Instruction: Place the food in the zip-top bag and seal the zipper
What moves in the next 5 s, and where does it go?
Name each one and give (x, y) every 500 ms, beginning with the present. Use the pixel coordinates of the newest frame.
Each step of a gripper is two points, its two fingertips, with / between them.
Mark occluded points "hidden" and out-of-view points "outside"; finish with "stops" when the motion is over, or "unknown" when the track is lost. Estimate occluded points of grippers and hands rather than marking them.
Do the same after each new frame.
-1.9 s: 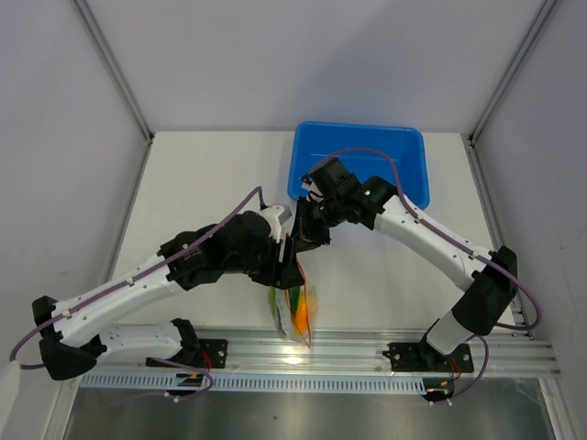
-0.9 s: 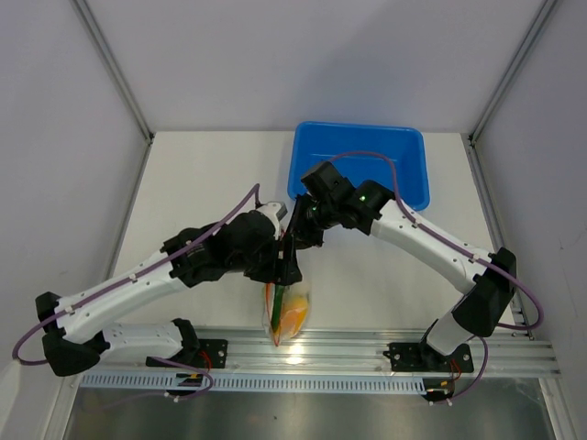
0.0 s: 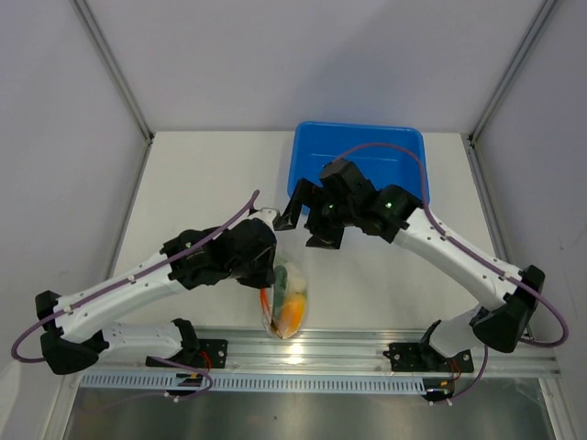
zip-top bag of vegetables: (283, 295) (287, 301) (286, 320) (286, 334) (287, 334) (285, 330) (291, 318) (286, 296) (285, 289) (286, 290) (287, 294)
robot's left gripper: (274, 278)/(274, 278) (280, 286)/(280, 286) (285, 313)/(285, 313) (285, 322)/(285, 322) (288, 319)/(288, 319) (284, 318)/(284, 318) (286, 309)/(286, 310) (287, 272)/(300, 283) (288, 257)/(304, 267) (297, 263)/(297, 263) (295, 267)/(295, 267)
robot's right gripper: (277, 227)/(307, 242) (311, 245)/(329, 245) (314, 261)/(319, 245) (311, 264)/(303, 246) (306, 285)/(291, 268) (298, 279)/(297, 279) (297, 272)/(297, 272) (299, 262)/(299, 262) (305, 257)/(305, 257) (307, 258)/(309, 257) (314, 250)/(321, 243)

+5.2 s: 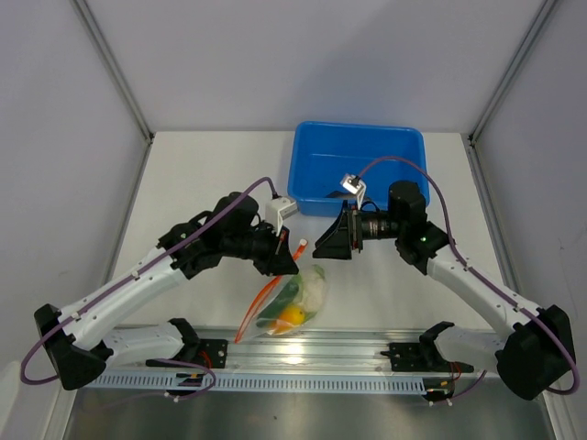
robot's left gripper: (298, 269)/(298, 269) (299, 272)/(299, 272) (299, 272)/(299, 272) (298, 272)/(298, 272) (295, 261)/(305, 268) (308, 257)/(314, 260) (311, 258)/(312, 258) (311, 256)/(311, 256) (309, 253)/(309, 253) (306, 255)/(306, 255) (298, 262)/(298, 262)
robot's right gripper: (313, 254)/(315, 244) (304, 257)/(303, 249) (303, 265)/(301, 262) (303, 265)/(303, 265) (305, 267)/(305, 267) (304, 272)/(304, 272) (304, 271)/(304, 271) (304, 270)/(304, 270) (301, 264)/(301, 264) (302, 261)/(302, 261) (303, 258)/(303, 258)

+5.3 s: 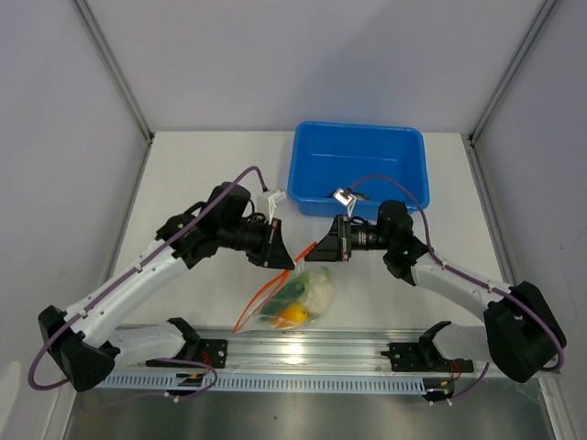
zip-top bag of vegetables: (290, 294) (298, 289) (306, 284) (311, 281) (313, 279) (313, 282) (310, 282) (305, 279) (286, 263) (259, 250) (246, 243)
robot's left gripper: (293, 266)/(293, 266) (287, 272)/(287, 272) (280, 279)/(280, 280) (272, 287)/(272, 287) (265, 295)/(265, 295) (265, 283)/(282, 290) (282, 274)/(298, 280) (301, 280)/(302, 280) (273, 257)/(273, 257) (231, 241)/(231, 241) (215, 230)/(215, 230)
robot's right gripper: (305, 256)/(305, 256) (316, 249)/(316, 249) (330, 245)/(330, 245) (341, 244)/(341, 244) (341, 244)/(341, 244) (336, 247)/(336, 247) (329, 245)/(329, 245) (326, 246)/(326, 246) (319, 242)/(332, 243) (321, 246)/(336, 248) (325, 253)/(341, 255)

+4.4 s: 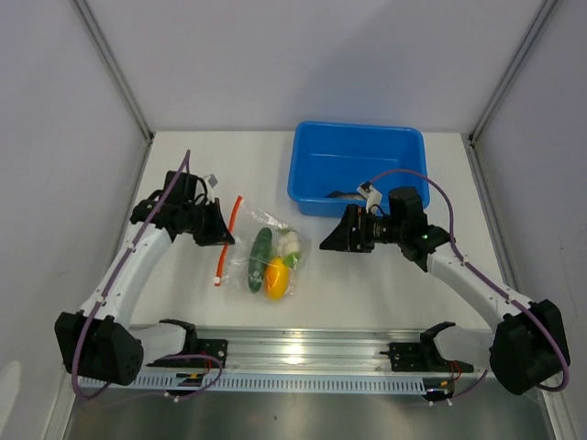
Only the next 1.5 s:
zip-top bag of vegetables: (260, 251) (247, 244) (239, 241) (239, 241)
robot's left gripper: (233, 241)/(233, 241) (215, 231)/(215, 231) (195, 209)/(217, 200) (187, 201)/(215, 188)
robot's right gripper: (321, 246)/(335, 247) (325, 252)/(340, 254) (330, 256)/(346, 259) (339, 259)/(363, 264)

